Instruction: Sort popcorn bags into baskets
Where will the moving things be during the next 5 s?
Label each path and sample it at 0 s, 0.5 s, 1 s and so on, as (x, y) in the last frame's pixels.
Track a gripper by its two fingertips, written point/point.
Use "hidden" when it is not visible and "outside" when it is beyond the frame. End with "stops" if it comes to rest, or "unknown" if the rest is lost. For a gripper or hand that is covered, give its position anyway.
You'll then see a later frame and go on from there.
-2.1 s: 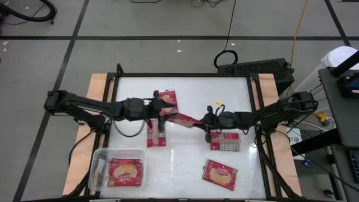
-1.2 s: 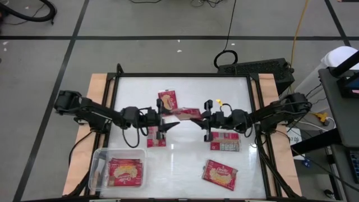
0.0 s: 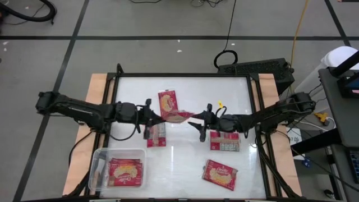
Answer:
red popcorn bag: (177, 116) (171, 120) (169, 120) (173, 120) (177, 120) (179, 119) (180, 122) (168, 132) (144, 153) (128, 166) (122, 167)
robot's left gripper: (166, 120)/(166, 121) (158, 122)/(158, 123) (157, 122)/(157, 123) (158, 121)/(158, 123) (160, 116)/(161, 123) (169, 115)/(170, 123) (172, 122)/(172, 123) (161, 130)/(161, 131) (135, 146)/(135, 147) (122, 161)/(121, 162) (116, 162)/(116, 163)
robot's right gripper: (188, 122)/(190, 117) (184, 117)/(186, 111) (175, 121)/(176, 115) (177, 121)/(177, 120) (186, 121)/(186, 120) (188, 118)/(188, 118) (188, 121)/(188, 120) (188, 127)/(189, 122) (190, 140)/(190, 133) (194, 148)/(194, 141) (194, 149)/(194, 142)

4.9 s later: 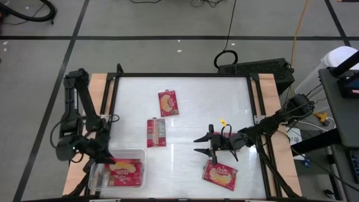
robot's left gripper: (116, 163)/(116, 163) (117, 165)/(117, 166) (116, 166)/(116, 167) (116, 164)/(115, 165) (119, 158)/(117, 164) (122, 155)/(119, 161) (131, 132)/(130, 137) (138, 111)/(140, 115) (143, 106)/(145, 109) (148, 107)/(151, 110) (149, 104)/(151, 107)
robot's right gripper: (194, 149)/(194, 142) (194, 149)/(194, 142) (194, 149)/(194, 142) (194, 149)/(194, 142) (194, 150)/(194, 142) (194, 149)/(194, 142) (188, 130)/(190, 123) (181, 113)/(184, 108) (175, 113)/(178, 109) (175, 109)/(178, 105) (172, 98)/(176, 92)

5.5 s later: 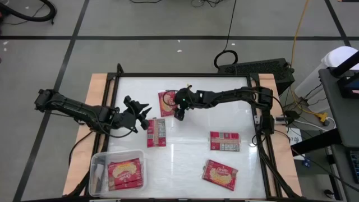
red popcorn bag: (168, 103) (168, 103) (173, 109) (175, 111) (176, 113) (175, 114) (174, 115) (173, 120) (173, 121) (172, 123) (171, 124)
robot's left gripper: (149, 104)/(151, 107) (149, 104)/(152, 107) (150, 105)/(152, 108) (150, 106)/(152, 109) (150, 107)/(153, 110) (151, 106)/(153, 110) (151, 106)/(153, 110) (154, 104)/(156, 108) (161, 105)/(165, 111) (167, 110)/(170, 118) (170, 114)/(171, 121)
robot's right gripper: (173, 109)/(176, 103) (170, 113)/(172, 107) (176, 122)/(178, 118) (176, 113)/(178, 108) (182, 104)/(186, 98) (182, 110)/(185, 105) (184, 110)/(184, 110) (181, 111)/(181, 111) (180, 113)/(180, 113) (181, 116)/(181, 116) (178, 116)/(178, 116)

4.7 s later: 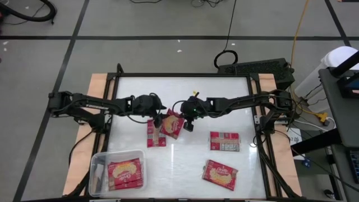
robot's left gripper: (166, 109)/(169, 116) (173, 116)/(173, 122) (172, 116)/(172, 117) (170, 114)/(170, 115) (170, 115)/(170, 116) (170, 115)/(170, 117) (167, 111)/(168, 118) (164, 118)/(165, 125) (166, 121)/(167, 127) (170, 124)/(170, 125) (166, 125)/(166, 125)
robot's right gripper: (180, 116)/(180, 116) (178, 116)/(178, 116) (183, 116)/(183, 115) (179, 116)/(181, 108) (175, 121)/(177, 114) (174, 118)/(174, 117) (177, 119)/(177, 119) (181, 126)/(181, 126) (183, 127)/(183, 127) stops

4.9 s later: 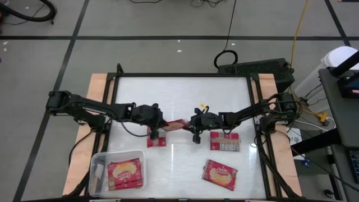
red popcorn bag: (174, 125) (155, 135) (130, 147) (121, 161) (118, 169) (121, 169) (125, 170) stops
robot's left gripper: (168, 124)/(168, 125) (151, 130)/(151, 131) (124, 143)/(124, 144) (115, 157)/(115, 158) (117, 165)/(117, 167) (116, 166)/(116, 168) (115, 165)/(115, 171) (113, 162)/(112, 167) (126, 120)/(127, 124) (139, 126)/(139, 131) (147, 122)/(148, 126)
robot's right gripper: (183, 128)/(183, 126) (187, 133)/(187, 127) (191, 147)/(192, 140) (193, 151)/(193, 145) (191, 151)/(192, 144) (191, 151)/(191, 144) (191, 152)/(191, 145) (193, 153)/(193, 146) (186, 130)/(188, 123) (184, 122)/(185, 116) (175, 139)/(176, 133)

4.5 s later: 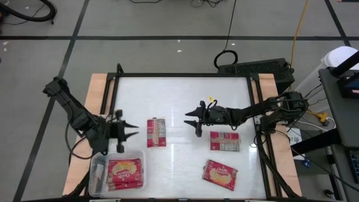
red popcorn bag: (156, 132) (156, 132) (156, 132) (156, 132) (155, 128) (158, 116) (160, 106) (160, 106) (162, 109) (163, 112) (168, 115)
robot's left gripper: (139, 126)/(139, 131) (147, 122)/(148, 126) (149, 118)/(150, 122) (151, 117)/(152, 121) (151, 117)/(152, 121) (151, 120)/(152, 124) (151, 113)/(153, 120) (153, 107)/(155, 114) (158, 111)/(158, 111) (156, 111)/(156, 112) (157, 114)/(157, 114)
robot's right gripper: (184, 122)/(185, 116) (175, 139)/(176, 133) (168, 143)/(167, 137) (162, 149)/(161, 139) (163, 135)/(163, 134) (165, 122)/(165, 122) (165, 108)/(165, 108) (164, 107)/(164, 107) (166, 107)/(166, 107) (181, 112)/(182, 106) (184, 118)/(186, 111)

